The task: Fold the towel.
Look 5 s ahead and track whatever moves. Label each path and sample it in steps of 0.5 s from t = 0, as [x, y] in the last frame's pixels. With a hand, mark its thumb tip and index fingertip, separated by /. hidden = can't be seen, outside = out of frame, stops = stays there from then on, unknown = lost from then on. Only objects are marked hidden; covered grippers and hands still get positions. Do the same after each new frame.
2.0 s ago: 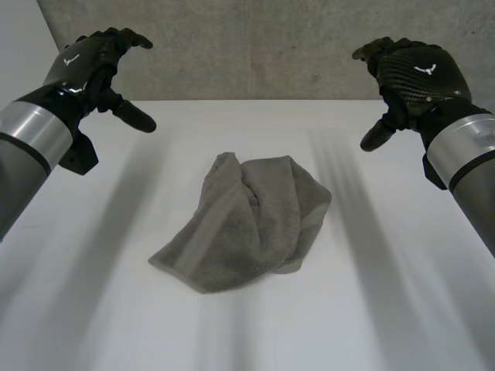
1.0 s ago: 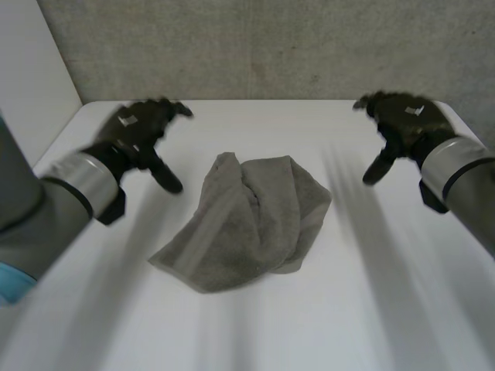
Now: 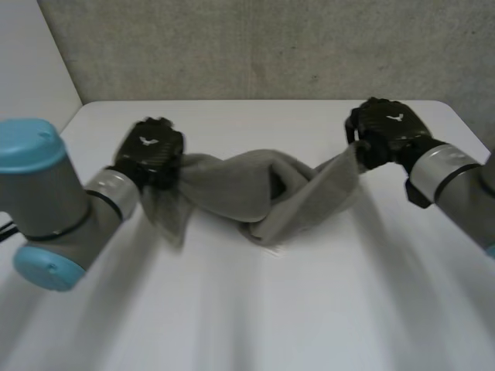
gray towel: [251, 193] [255, 210] [255, 213] [249, 207] [272, 203] [267, 108] [247, 201] [275, 240] [275, 240] [279, 239] [283, 238]
left robot hand: [172, 182]/[179, 164] [158, 204]/[174, 150] [178, 258]/[205, 197] [184, 246]/[207, 192] [179, 215]/[188, 198] [142, 71]/[151, 48] [124, 145]/[140, 120] [144, 202]/[156, 149] [161, 235]/[188, 176] [169, 233]/[192, 185] [177, 231]/[195, 194]
right robot hand: [362, 158]/[351, 142] [371, 189]/[345, 127] [309, 284]/[275, 223] [336, 206]/[326, 188] [398, 189]/[385, 172] [398, 40]/[384, 20] [364, 150]/[346, 136] [359, 200]/[326, 144] [335, 253]/[291, 192] [355, 234]/[321, 189] [375, 216]/[352, 186]

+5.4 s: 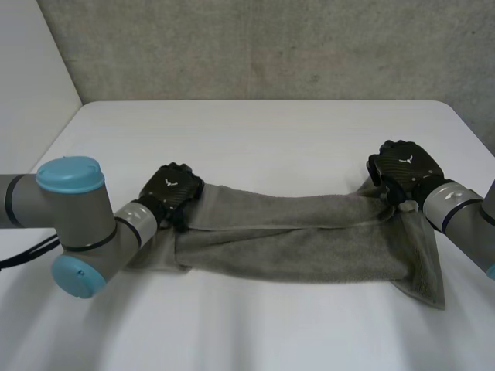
gray towel: [286, 237] [286, 236] [286, 235] [285, 234] [288, 222] [287, 222] [285, 226] [283, 227] [282, 228] [282, 230] [284, 231]
left robot hand: [183, 229]/[198, 201] [182, 212]/[195, 190] [181, 207]/[194, 189] [175, 196]/[186, 179] [152, 165]/[160, 153] [148, 162]/[156, 151] [150, 167]/[158, 157] [149, 166]/[157, 155] [148, 164]/[155, 154] [152, 171]/[159, 160] [157, 187]/[165, 169]
right robot hand: [391, 201]/[376, 184] [391, 214]/[371, 176] [395, 234]/[363, 188] [391, 213]/[372, 186] [406, 184]/[397, 168] [394, 186]/[383, 162] [373, 196]/[360, 160] [381, 189]/[369, 163] [391, 181]/[381, 167] [386, 187]/[376, 171] [388, 194]/[378, 177]

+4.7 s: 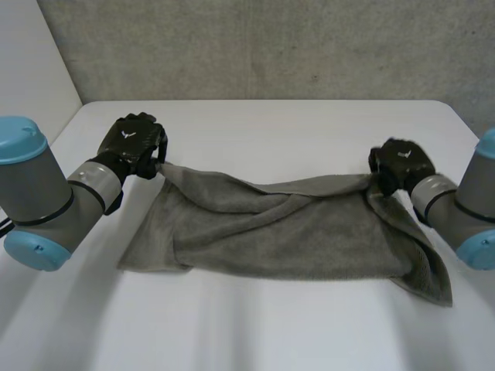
gray towel: [282, 230] [285, 232] [286, 233] [286, 233] [287, 233] [288, 231] [282, 224] [224, 50] [245, 160] [258, 182] [258, 182]
left robot hand: [153, 173]/[161, 162] [160, 196]/[168, 174] [166, 212]/[176, 182] [171, 216]/[183, 182] [169, 227]/[185, 197] [171, 206]/[183, 188] [159, 161]/[167, 148] outside [136, 169]/[146, 151] [144, 206]/[156, 187] [142, 206]/[154, 186]
right robot hand: [384, 190]/[374, 172] [391, 196]/[381, 181] [397, 200]/[386, 186] [397, 201]/[385, 187] [396, 202]/[384, 188] [394, 202]/[384, 189] [389, 172]/[377, 160] [402, 3]/[388, 0] [368, 176]/[359, 163] [367, 219]/[358, 207] [368, 219]/[359, 207]

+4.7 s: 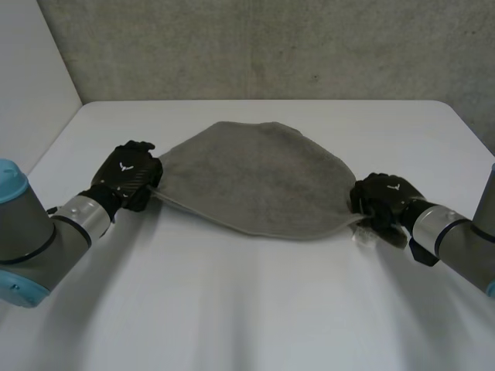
gray towel: [258, 182] [258, 181] [257, 180] [258, 178] [259, 172] [265, 182] [236, 65] [239, 103] [250, 160] [250, 167] [251, 177]
left robot hand: [144, 206]/[155, 186] [141, 206]/[152, 186] [138, 206]/[149, 186] [133, 214]/[143, 196] [126, 208]/[135, 191] [118, 136]/[128, 119] outside outside [108, 160]/[113, 148] [92, 160]/[99, 148] [82, 155]/[89, 142]
right robot hand: [365, 223]/[355, 210] [370, 217]/[361, 205] [376, 212]/[367, 199] [381, 207]/[374, 195] [391, 192]/[383, 180] [396, 133]/[386, 119] outside outside [380, 194]/[371, 181] [411, 170]/[403, 155] [436, 139]/[428, 124]

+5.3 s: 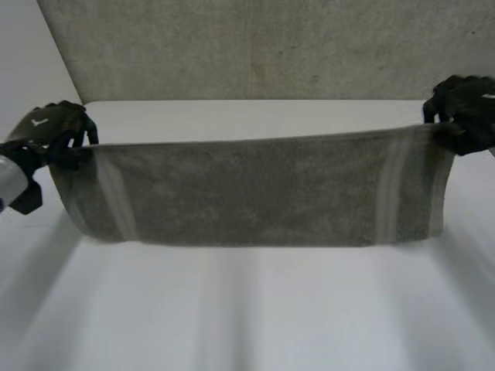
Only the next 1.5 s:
gray towel: [255, 190] [249, 71] [249, 157] [252, 192]
left robot hand: [87, 157]/[94, 144] outside [99, 157]/[105, 145] [111, 162]/[118, 151]
right robot hand: [437, 138]/[428, 122] outside [414, 155]/[408, 143] [408, 145]/[401, 131]

